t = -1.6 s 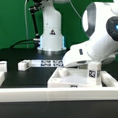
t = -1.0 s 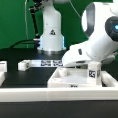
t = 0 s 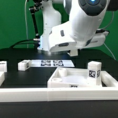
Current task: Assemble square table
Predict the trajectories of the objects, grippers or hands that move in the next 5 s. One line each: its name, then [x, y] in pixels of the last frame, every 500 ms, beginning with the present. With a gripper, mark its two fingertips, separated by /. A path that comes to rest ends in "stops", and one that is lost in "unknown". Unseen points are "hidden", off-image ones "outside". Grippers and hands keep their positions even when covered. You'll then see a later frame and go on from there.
white table leg: [73, 52] [69, 50] [64, 47] [61, 49] [59, 53] [57, 55] [54, 56] [49, 57] [48, 58] [54, 60] [55, 62]
gripper: [70, 51]/[77, 50] [63, 44]/[71, 43] [59, 45]/[67, 44] [57, 42]/[66, 41] [56, 44]/[65, 44] [53, 49]/[62, 48] [47, 49]/[56, 48] [45, 49]/[54, 49] [43, 50]/[52, 50] [49, 52]/[58, 52] [50, 54]/[59, 54]

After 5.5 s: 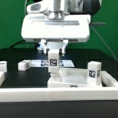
white table leg: [54, 63] [58, 66] [58, 69] [58, 70] [58, 70] [58, 70] [58, 70] [58, 70] [58, 70] [58, 70] [56, 70]
gripper: [49, 55]/[59, 55] [54, 57]/[63, 58] [53, 60]/[63, 61] [54, 62]/[63, 62] [54, 62]/[64, 63] [48, 62]/[69, 64] [47, 60]/[68, 62] [46, 60]/[67, 60] [47, 63]/[68, 61] [43, 62]/[64, 61] [42, 63]/[63, 62]

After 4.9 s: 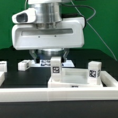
white table leg: [56, 70] [56, 70] [56, 70] [53, 70] [55, 69] [62, 70] [63, 70] stops
white square tabletop: [76, 79] [76, 79] [76, 79] [74, 79] [74, 79] [78, 78] stops
white table leg: [94, 73] [94, 73] [94, 73] [92, 74] [93, 73] [98, 71] stops
gripper: [40, 63]/[61, 62] [43, 64]/[65, 63] [46, 63]/[59, 62] [48, 63]/[57, 63] [50, 62]/[58, 63] [57, 62]/[62, 64] [56, 61]/[65, 64] [51, 61]/[69, 64] [52, 63]/[73, 63] [52, 64]/[74, 62] [52, 64]/[72, 62]

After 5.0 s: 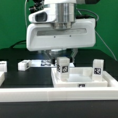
white table leg: [63, 70] [63, 70] [64, 70] [65, 70] [64, 70] [66, 71] stops
white square tabletop: [78, 78] [78, 78] [80, 77] [80, 77] [82, 78] [84, 78] stops
white table leg: [98, 71] [98, 71] [99, 70] [100, 70] [101, 71] [102, 72] stops
gripper: [52, 64]/[72, 62] [57, 63]/[67, 63] [58, 63]/[66, 63] [62, 62]/[68, 64] [63, 63]/[65, 65] [62, 62]/[67, 66] [58, 63]/[73, 65] [57, 63]/[78, 64] [56, 64]/[78, 64] [61, 64]/[71, 64] [63, 63]/[72, 64]

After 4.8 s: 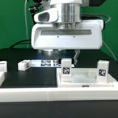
gripper: [62, 64]/[71, 64] [64, 63]/[72, 64] [66, 63]/[71, 65] [68, 63]/[70, 65] [64, 62]/[72, 66] [59, 62]/[76, 65] [58, 63]/[79, 64] [57, 64]/[79, 63] [62, 64]/[72, 63] [63, 63]/[72, 64] [63, 63]/[71, 65]

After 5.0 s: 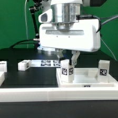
gripper: [63, 63]/[71, 65] [67, 63]/[70, 65] [69, 63]/[70, 65] [67, 62]/[73, 65] [61, 62]/[77, 65] [59, 63]/[80, 64] [58, 65]/[80, 65] [62, 65]/[75, 64] [63, 64]/[72, 65] [65, 64]/[70, 65] [66, 64]/[68, 66]

